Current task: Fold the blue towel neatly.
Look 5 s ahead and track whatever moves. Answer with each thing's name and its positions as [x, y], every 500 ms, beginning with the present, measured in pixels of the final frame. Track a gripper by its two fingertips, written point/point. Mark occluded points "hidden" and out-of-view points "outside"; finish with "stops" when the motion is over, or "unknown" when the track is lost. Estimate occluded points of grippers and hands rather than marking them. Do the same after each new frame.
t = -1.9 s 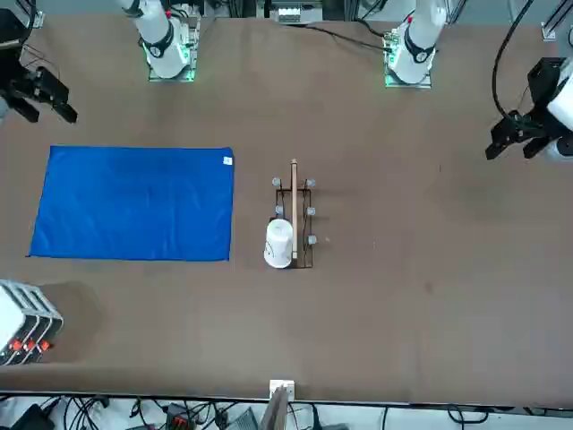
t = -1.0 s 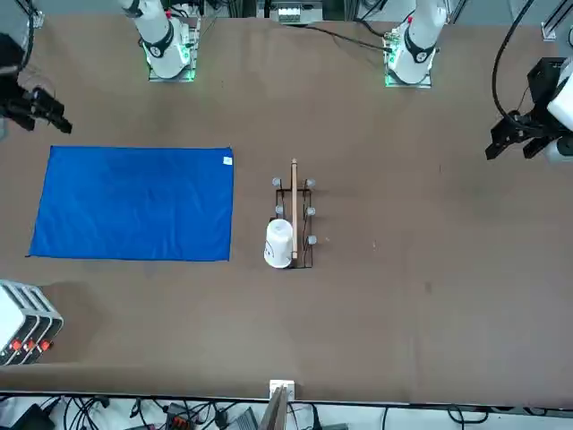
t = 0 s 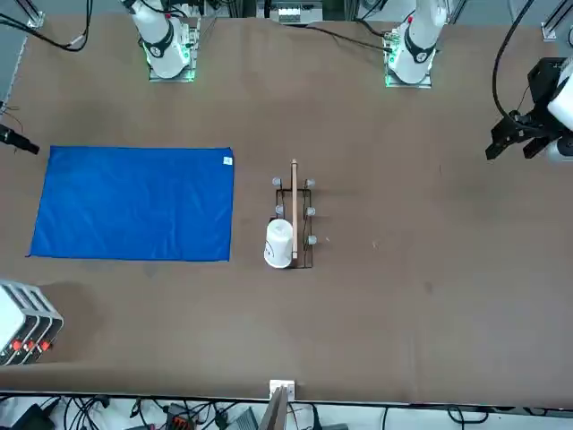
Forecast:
left gripper: [38, 152]/[34, 150] [37, 148]/[33, 146] [50, 151]/[46, 150] [55, 153]/[49, 152] [59, 155]/[51, 154] [60, 155]/[53, 155] [60, 155]/[54, 155] [60, 155]/[55, 155] [61, 154]/[57, 155] [59, 153]/[56, 154] [49, 153]/[47, 155]

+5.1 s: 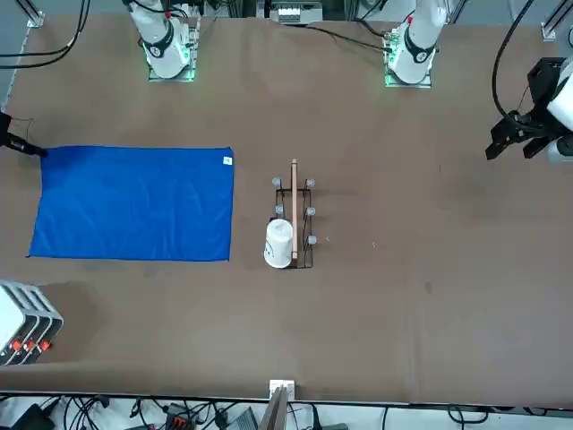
blue towel: [135, 204] [138, 205] [150, 207] [163, 207] [172, 208] [179, 207] [183, 206] [184, 204] stops
left gripper: [47, 153]/[45, 155] [59, 161]/[57, 164] [89, 163]/[88, 166] [130, 157]/[129, 159] [174, 149]/[173, 152] [212, 143]/[210, 146] [230, 141]/[228, 144] [236, 142]/[235, 144] [238, 143]/[236, 145] [241, 143]/[236, 145] [244, 143]/[235, 146]

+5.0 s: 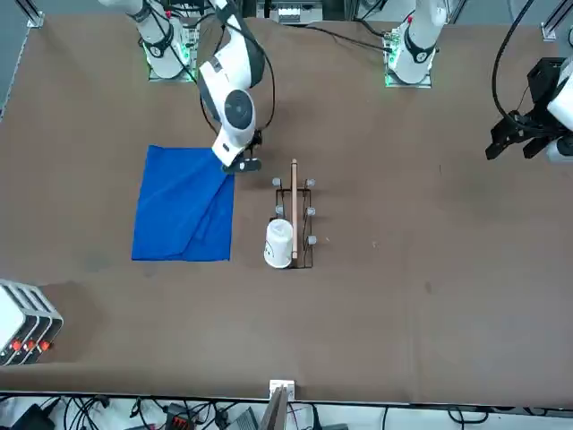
left gripper: [244, 143]/[235, 146] [242, 186]/[227, 185] [227, 228]/[215, 220] [220, 236]/[208, 228] [213, 244]/[201, 235] [210, 245]/[199, 237] [208, 249]/[198, 240] [212, 250]/[202, 241] stops

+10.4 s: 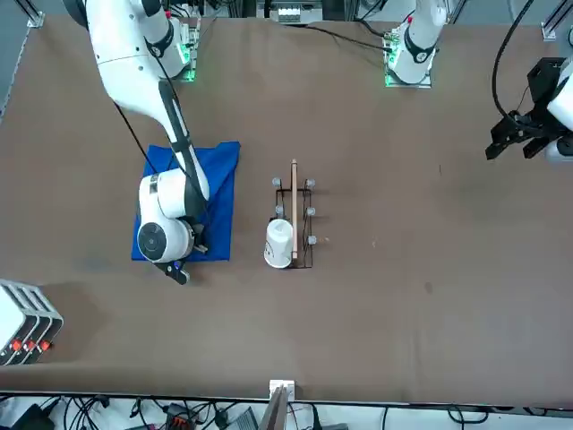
left gripper: [206, 252]/[203, 250] [205, 252]/[203, 250] [209, 252]/[206, 250] [221, 254]/[218, 252] [231, 258]/[228, 256] [235, 260]/[232, 258] [240, 262]/[236, 260] [244, 265]/[235, 260] [235, 262]/[218, 248] [186, 228]/[152, 219] [146, 204]/[110, 200]

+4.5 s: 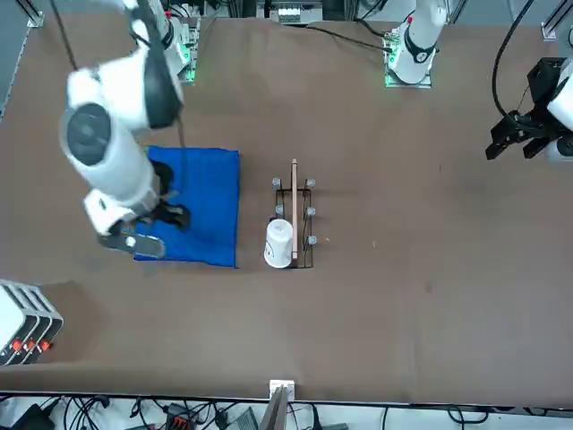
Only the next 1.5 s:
left gripper: [186, 228]/[152, 219] [146, 204]/[110, 200] [114, 174]/[76, 172] [90, 137]/[52, 135]

